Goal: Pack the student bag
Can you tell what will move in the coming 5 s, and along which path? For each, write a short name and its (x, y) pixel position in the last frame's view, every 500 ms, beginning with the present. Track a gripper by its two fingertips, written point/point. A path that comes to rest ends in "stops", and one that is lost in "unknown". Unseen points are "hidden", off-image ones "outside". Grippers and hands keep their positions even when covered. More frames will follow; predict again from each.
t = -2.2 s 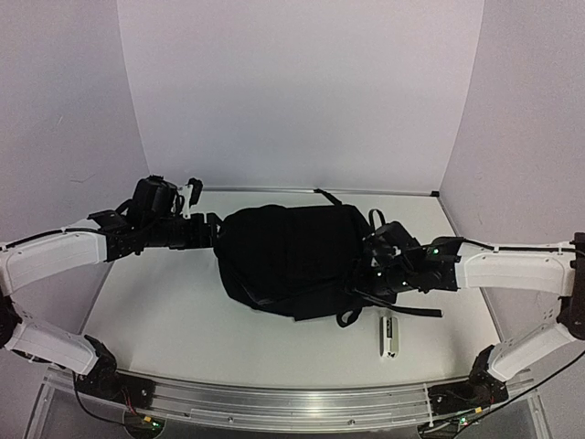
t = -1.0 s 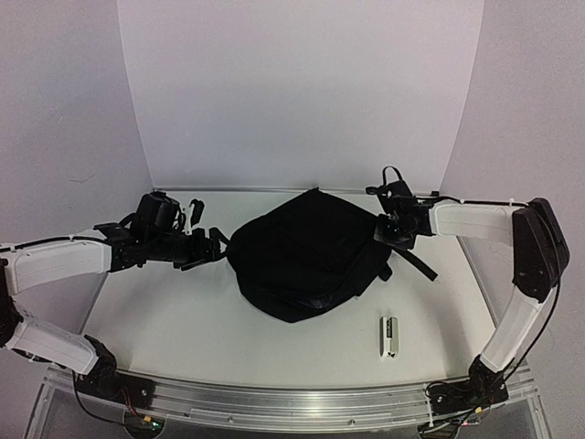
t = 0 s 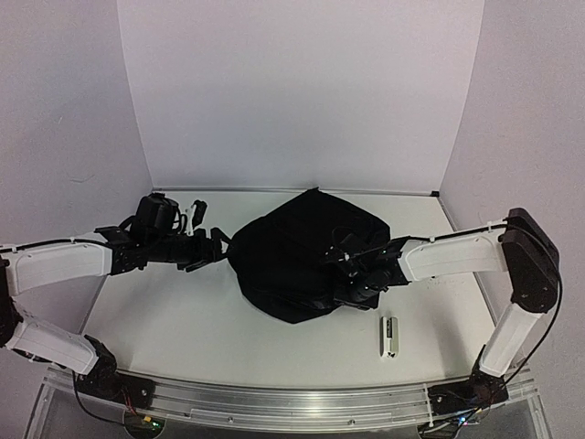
black backpack: (309, 256) (311, 259) (314, 261) (317, 264) (317, 264) (317, 264) (317, 264) (318, 265) (321, 268) stops
left gripper: (234, 244)/(232, 251) (271, 260)/(269, 265) (308, 276)/(305, 280) (346, 292)/(341, 294) (351, 295)/(347, 298) (345, 294)/(341, 297) (348, 293)/(344, 298) (354, 293)/(350, 299) (365, 299)/(360, 304) (372, 302)/(368, 306) (378, 303)/(373, 306)
right gripper: (327, 294)/(330, 301) (335, 296)/(338, 302) (343, 298)/(346, 303) (351, 300)/(353, 304) (356, 302)/(359, 306) (362, 304)/(364, 308) (360, 302)/(362, 307) (356, 300)/(359, 305) (366, 304)/(368, 309) (372, 307)/(373, 311) (374, 308)/(376, 312)

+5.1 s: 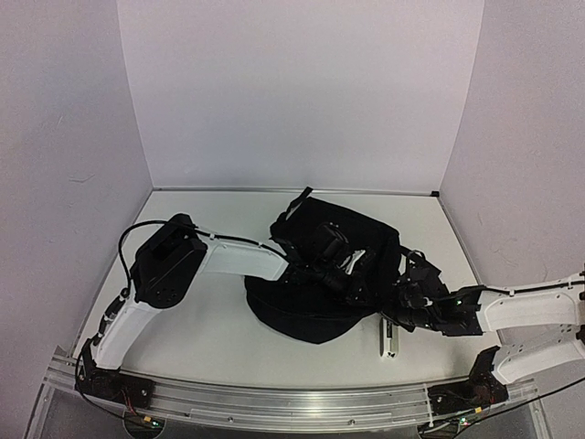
left gripper: (379, 303)/(375, 306) (349, 300)/(345, 304) (353, 303)/(348, 307) (371, 308)/(366, 312) (349, 306)/(344, 311) (307, 279)/(303, 287) (260, 277)/(255, 287) (262, 271)/(260, 276) (275, 238)/(274, 241) (284, 203)/(283, 206) (286, 199)/(285, 202)
right gripper: (375, 308)/(377, 312) (369, 309)/(371, 314) (361, 311)/(363, 316) (367, 309)/(370, 315) (374, 303)/(375, 307) (366, 293)/(367, 297) (364, 290)/(365, 295) (367, 288)/(368, 292) (371, 285)/(372, 290) (370, 286)/(371, 292) (366, 288)/(370, 301)

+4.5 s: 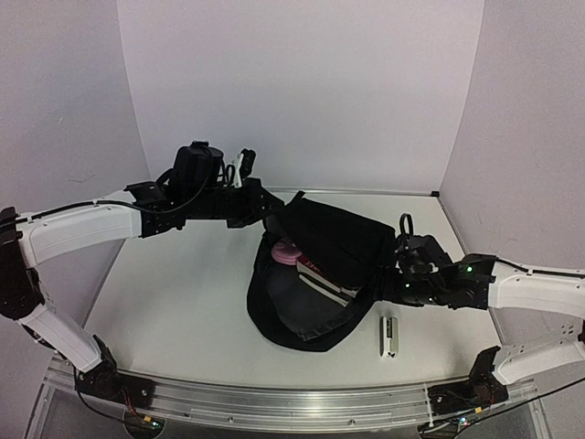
left gripper: (284, 203)/(283, 206) (286, 199)/(285, 202) (288, 198)/(287, 201) (282, 200)/(281, 203) (264, 222)/(262, 231) (280, 234)/(273, 255) (291, 262)/(282, 279) (323, 283)/(318, 292) (353, 298)/(351, 301) (360, 302)/(358, 304) (359, 301)/(358, 304)
right gripper: (370, 286)/(371, 291) (367, 288)/(370, 301) (359, 291)/(363, 300) (360, 293)/(362, 299) (362, 295)/(364, 298) (359, 299)/(361, 303) (359, 299)/(361, 303) (359, 300)/(361, 304) (362, 301)/(364, 304) (373, 296)/(375, 300) (370, 299)/(373, 306)

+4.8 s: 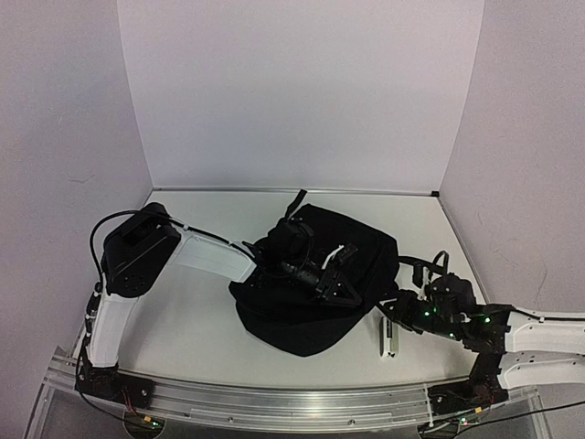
black backpack: (314, 277) (313, 278) (314, 279) (315, 280) (314, 282) (312, 282) (311, 284) (311, 284) (291, 277) (285, 277) (279, 276)
left gripper: (361, 301)/(359, 304) (356, 301)/(354, 304) (352, 305)/(350, 308) (348, 310)/(346, 313) (346, 295)/(343, 299) (348, 286)/(345, 290) (344, 297)/(342, 301) (338, 310)/(336, 312) (331, 334)/(328, 338) (319, 309)/(316, 312) (307, 284)/(303, 286)
right gripper: (374, 297)/(377, 305) (363, 303)/(366, 310) (363, 304)/(365, 310) (368, 303)/(370, 308) (362, 305)/(364, 310) (356, 307)/(358, 311) (354, 299)/(357, 306) (356, 288)/(360, 298) (332, 279)/(334, 285) (334, 259)/(336, 272) (337, 239)/(338, 259)

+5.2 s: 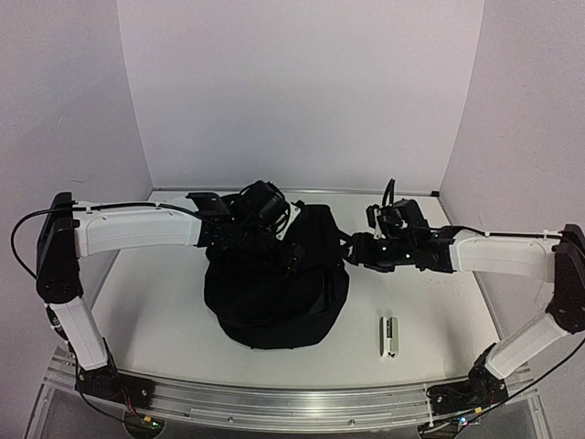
left gripper: (303, 273)/(298, 276) (297, 272)/(293, 275) (291, 271)/(287, 274) (288, 270)/(284, 272) (291, 269)/(288, 272) (295, 269)/(291, 272) (298, 268)/(294, 270) (305, 260)/(302, 263) (317, 247)/(313, 250) (322, 238)/(319, 241) (327, 229)/(325, 232)
right gripper: (338, 231)/(339, 254) (333, 247)/(334, 264) (327, 263)/(329, 274) (323, 272)/(325, 280) (321, 271)/(324, 278) (319, 270)/(322, 277) (318, 268)/(322, 274) (320, 264)/(323, 270) (323, 266)/(326, 273) (323, 284)/(326, 291) (324, 303)/(326, 309)

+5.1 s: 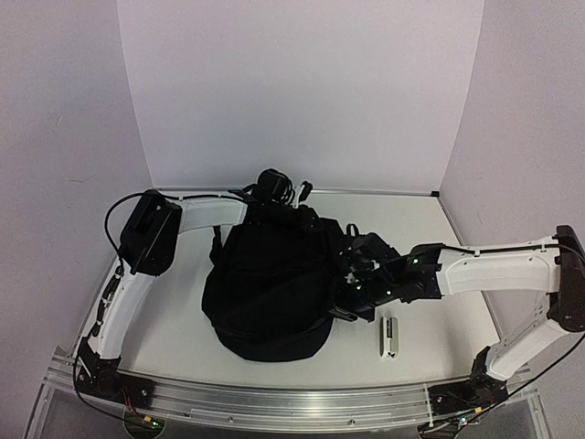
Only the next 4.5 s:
black backpack: (274, 285) (271, 288) (271, 289) (272, 290) (278, 290) (280, 282) (279, 274) (278, 268) stops
left gripper: (328, 228)/(325, 230) (329, 234)/(322, 240) (334, 252)/(327, 258) (338, 268)/(332, 272) (338, 269)/(335, 272) (340, 251)/(336, 255) (329, 228)/(324, 237) (269, 219)/(263, 233) (227, 254)/(220, 270) (227, 273)/(223, 278)
right gripper: (324, 305)/(326, 311) (317, 318)/(320, 323) (318, 319)/(321, 324) (318, 322)/(320, 327) (304, 331)/(307, 337) (275, 335)/(278, 342) (269, 322)/(272, 329) (272, 297)/(275, 303) (274, 293)/(277, 298) (261, 299)/(264, 305)

